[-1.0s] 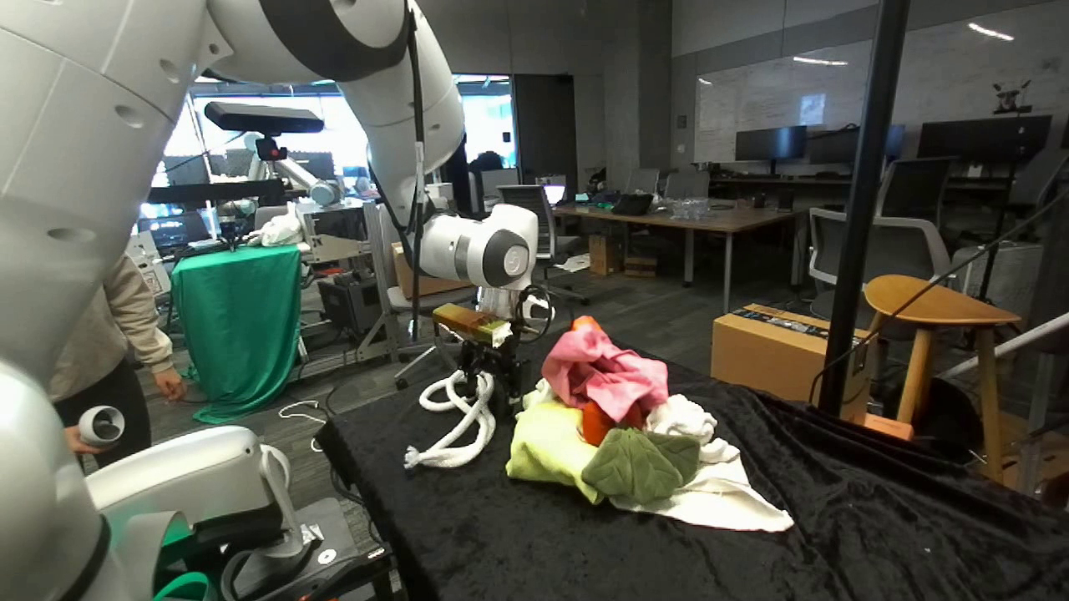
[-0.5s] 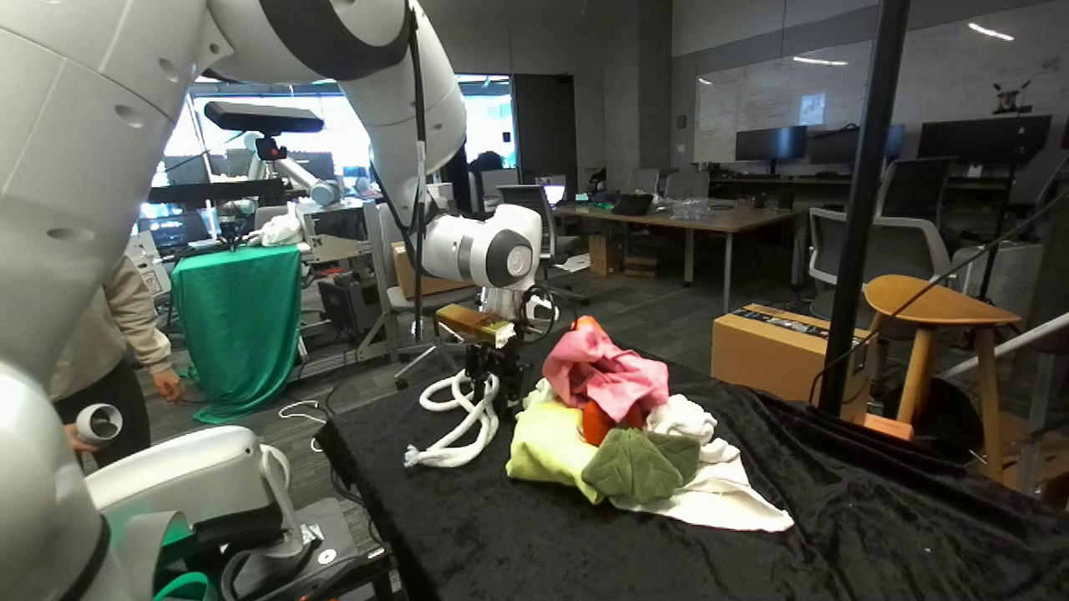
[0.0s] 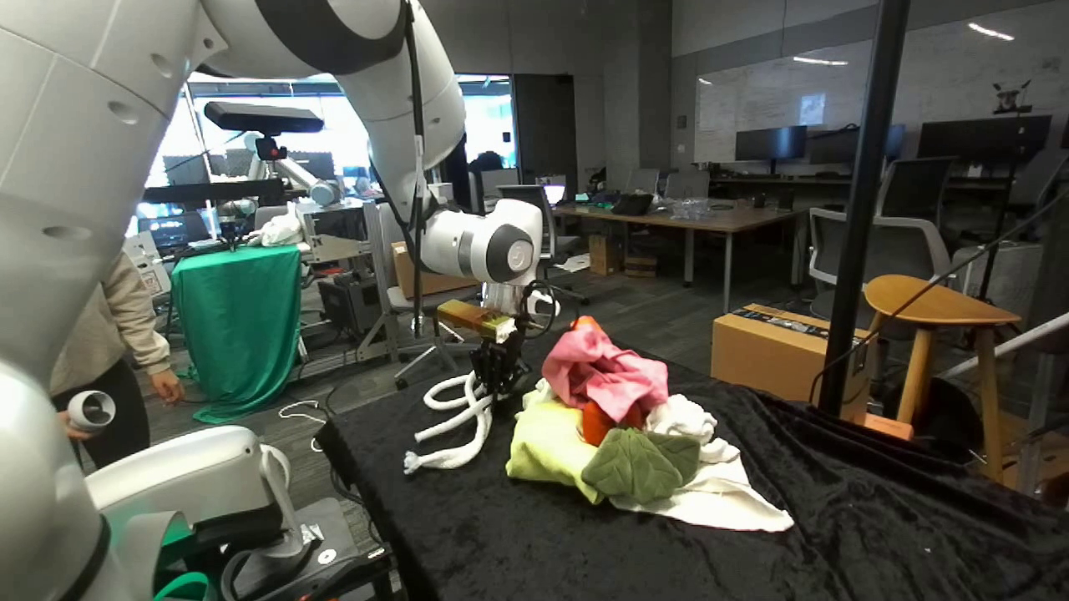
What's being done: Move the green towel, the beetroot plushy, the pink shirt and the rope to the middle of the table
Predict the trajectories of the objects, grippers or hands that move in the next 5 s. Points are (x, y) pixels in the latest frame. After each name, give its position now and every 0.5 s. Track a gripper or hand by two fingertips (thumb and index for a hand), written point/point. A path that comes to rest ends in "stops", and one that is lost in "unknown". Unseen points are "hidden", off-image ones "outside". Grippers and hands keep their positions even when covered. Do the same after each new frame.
white rope: (456, 419) (466, 409) (477, 398) (503, 376) (544, 354) (559, 353) (564, 358) (574, 365) (584, 372) (593, 377) (593, 377)
hand on the left: (78, 416)/(90, 436) (70, 401)/(84, 419) (62, 386)/(78, 402) outside outside outside outside outside outside outside outside
hand on the right: (164, 396)/(174, 402) (161, 396)/(172, 402) (159, 396)/(171, 402) (151, 401)/(163, 408) (144, 405)/(155, 414) (141, 406)/(152, 416) (139, 407)/(151, 417) (139, 411)/(151, 421) (139, 416)/(151, 426) (138, 419)/(151, 430) (131, 426)/(142, 436)
gripper: (496, 410)/(490, 407) (500, 393)/(496, 391) (513, 361)/(509, 360) (552, 324)/(547, 322) (605, 289)/(600, 288) (638, 276)/(633, 274) (624, 302)/(619, 300) (633, 314)/(606, 303) (630, 314)/(587, 298) (582, 280)/(535, 266) (520, 270)/(478, 250)

